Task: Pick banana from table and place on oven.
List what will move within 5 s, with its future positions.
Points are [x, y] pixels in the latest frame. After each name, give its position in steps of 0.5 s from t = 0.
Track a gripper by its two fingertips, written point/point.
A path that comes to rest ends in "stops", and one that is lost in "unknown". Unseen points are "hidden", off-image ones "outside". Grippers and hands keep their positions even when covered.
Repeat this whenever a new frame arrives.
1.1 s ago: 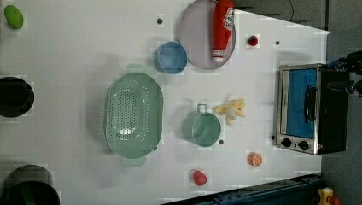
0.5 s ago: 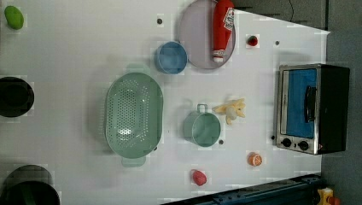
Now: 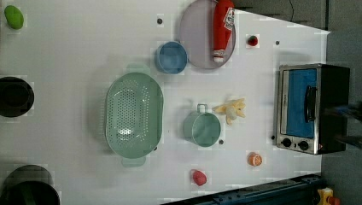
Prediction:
peeled toy banana: [231, 110] [231, 110] [231, 110] [232, 110] [233, 110] [236, 106] [266, 103] [323, 105] [344, 111] [352, 113] [351, 114]
black robot gripper: [324, 112]/[334, 137] [258, 117]/[271, 136] [246, 100]/[259, 118] [227, 105]/[240, 121] [228, 106]/[238, 117] [234, 105]/[241, 111] [264, 102]/[272, 110] [322, 102]/[330, 114] [343, 107]/[351, 118] [350, 110]/[357, 120] [349, 110]/[356, 119]

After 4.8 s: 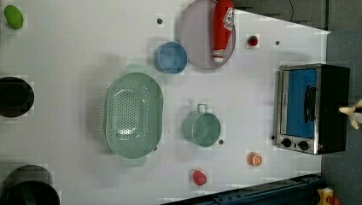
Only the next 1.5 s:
peeled toy banana: [356, 113] [343, 115] [331, 112] [330, 112]
black robot gripper: [355, 109]/[360, 119] [340, 111]/[348, 119] [341, 103]/[352, 117] [355, 99]/[360, 116]

